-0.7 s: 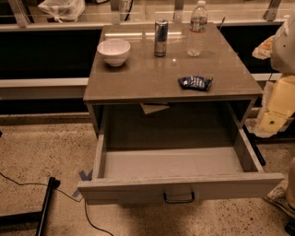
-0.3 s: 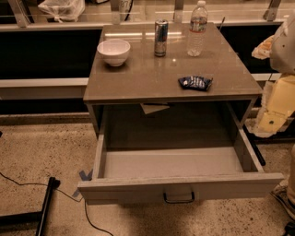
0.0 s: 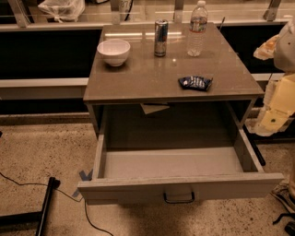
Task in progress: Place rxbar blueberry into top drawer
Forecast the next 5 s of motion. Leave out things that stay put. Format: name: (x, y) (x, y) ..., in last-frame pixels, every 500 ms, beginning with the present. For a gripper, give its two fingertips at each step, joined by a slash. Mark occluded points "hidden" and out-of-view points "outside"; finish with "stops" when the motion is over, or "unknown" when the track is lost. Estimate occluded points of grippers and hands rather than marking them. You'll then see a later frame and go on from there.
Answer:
robot gripper: (259, 132)/(255, 55) (243, 106)/(243, 44) (224, 96)/(228, 45) (205, 97)/(214, 54) (191, 103)/(201, 67) (188, 100)/(197, 71) (186, 96)/(193, 74) (186, 96)/(192, 75) (186, 95)/(191, 75) (185, 95)/(189, 79) (187, 94)/(190, 80)

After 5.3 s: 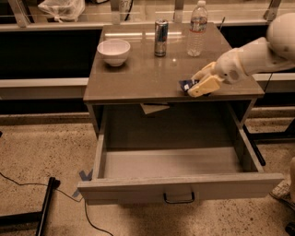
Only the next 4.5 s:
dark blue snack bar: (195, 88) (215, 77) (222, 74) (211, 93) (198, 120) (188, 136) (180, 149) (176, 155) (172, 161) (172, 161)
robot gripper: (189, 94)/(192, 79) (208, 86)/(212, 66) (214, 84)/(218, 62) (204, 102)/(208, 82) (191, 129)/(196, 110) (183, 144)/(187, 127) (176, 157)/(178, 140) (173, 162)/(177, 138) (170, 166)/(177, 136) (174, 161)/(182, 125)

